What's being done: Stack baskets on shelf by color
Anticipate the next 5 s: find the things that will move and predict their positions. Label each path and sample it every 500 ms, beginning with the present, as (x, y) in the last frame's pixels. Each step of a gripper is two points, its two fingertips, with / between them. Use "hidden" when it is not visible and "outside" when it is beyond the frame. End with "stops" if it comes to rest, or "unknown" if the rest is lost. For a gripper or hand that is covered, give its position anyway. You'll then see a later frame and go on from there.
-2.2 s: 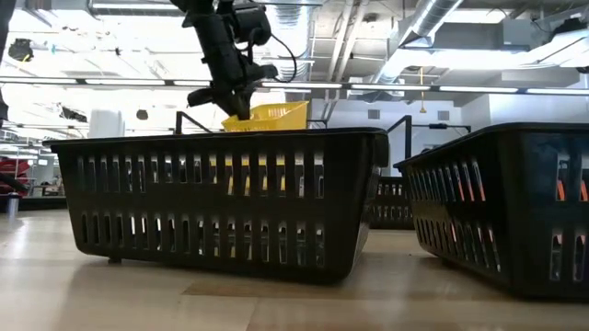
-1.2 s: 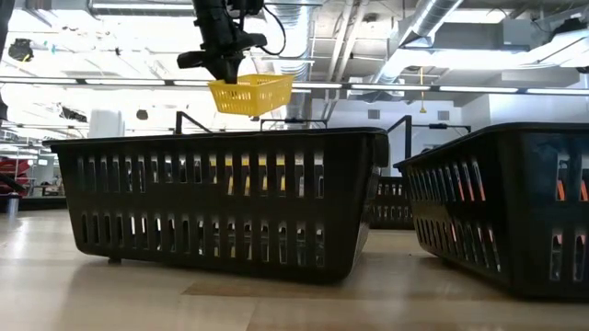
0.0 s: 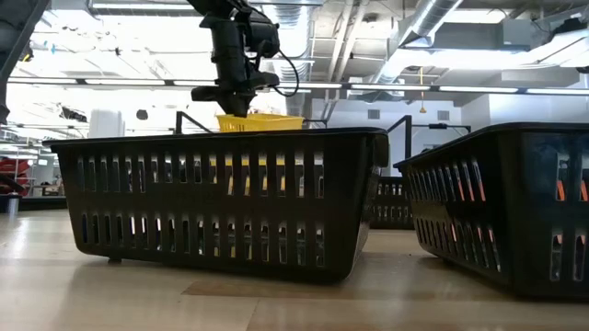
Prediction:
yellow plastic basket: (260, 131) (260, 131) (262, 131) (256, 130) (253, 146) (252, 153) stops
robot's left gripper: (240, 131)/(240, 131) (241, 131)/(241, 131) (236, 131)/(236, 131) (235, 131)/(235, 131) (232, 146)/(232, 146) (230, 156)/(230, 156) (229, 154)/(238, 154) (244, 118)/(256, 116) (248, 54)/(258, 52) outside outside
robot's right gripper: outside outside outside outside outside outside outside outside outside (290, 73)/(290, 73) (284, 142)/(284, 142)

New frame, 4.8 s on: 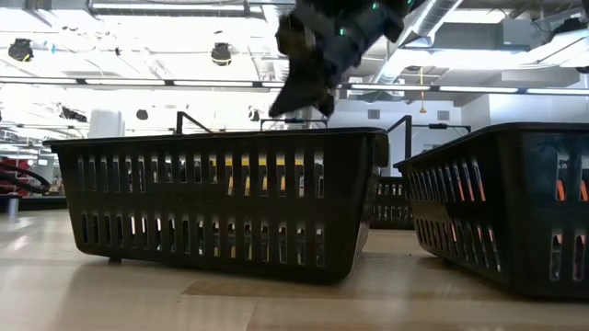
robot's right gripper: (271, 113)/(271, 113) (292, 144)/(292, 144) (286, 152)/(286, 152) (289, 149)/(289, 149) (291, 144)/(291, 144) (286, 127)/(286, 127) (281, 157)/(281, 157) (281, 140)/(281, 140) (281, 155)/(281, 155) (285, 152)/(285, 152) (276, 147)/(276, 147)

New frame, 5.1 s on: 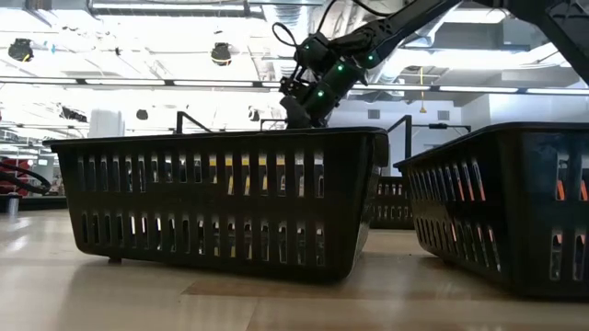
robot's right gripper: (278, 146)/(278, 146) (271, 144)/(271, 144) (233, 117)/(233, 117) (222, 121)/(222, 121) (219, 154)/(219, 154) (236, 161)/(236, 161) (253, 169)/(253, 169) (318, 80)/(318, 80) (445, 16)/(445, 16) (467, 30)/(468, 31) (461, 34)/(462, 35)

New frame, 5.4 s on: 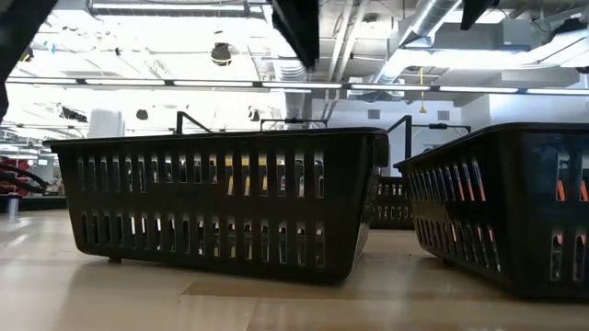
black slotted basket: (418, 202) (418, 202) (418, 202) (418, 202) (418, 202) (419, 202) (387, 135) (349, 108) (333, 139) (326, 166) (324, 171)
robot's left gripper: (309, 71)/(312, 64) (332, 147)/(334, 149) (369, 137)/(376, 129) (348, 158)/(351, 158) (349, 190)/(352, 193) (347, 201)/(348, 201) (347, 136)/(347, 136) (317, 101)/(317, 101) (311, 130)/(311, 130) (311, 162)/(311, 162) (312, 163)/(312, 163)
robot's right gripper: (467, 28)/(467, 28) outside outside outside outside outside outside outside outside outside outside

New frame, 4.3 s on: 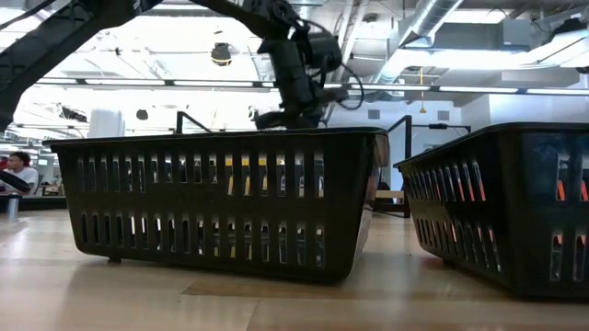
robot's left gripper: (312, 153)/(312, 153) (313, 163)/(313, 163) (312, 162)/(318, 161) (299, 129)/(308, 125) (255, 32)/(263, 30) outside outside outside outside outside outside
robot's right gripper: outside outside outside outside outside (372, 111)/(372, 111) (372, 165)/(372, 165) (366, 162)/(366, 162) (352, 158)/(352, 158) (354, 129)/(354, 129) outside

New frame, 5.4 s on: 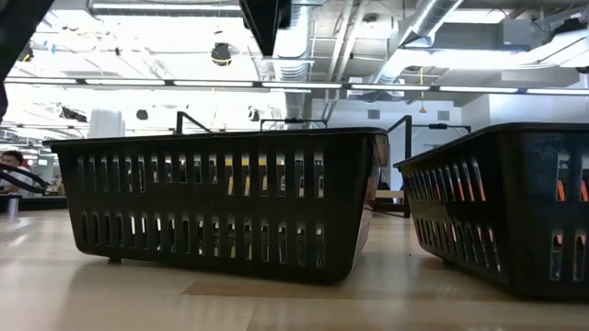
black slotted basket: (221, 203) (221, 203) (221, 203) (228, 196) (248, 173) (283, 122) (342, 37) (348, 73) (330, 125) (320, 137) (321, 135)
robot's left gripper: (265, 55)/(263, 42) (262, 116)/(256, 102) (274, 139)/(265, 125) (279, 182)/(267, 172) (272, 207)/(268, 205) (291, 114)/(291, 114) (319, 16)/(319, 16) (328, 81)/(328, 81) (312, 128)/(312, 128) (302, 136)/(302, 136) (303, 136)/(303, 136)

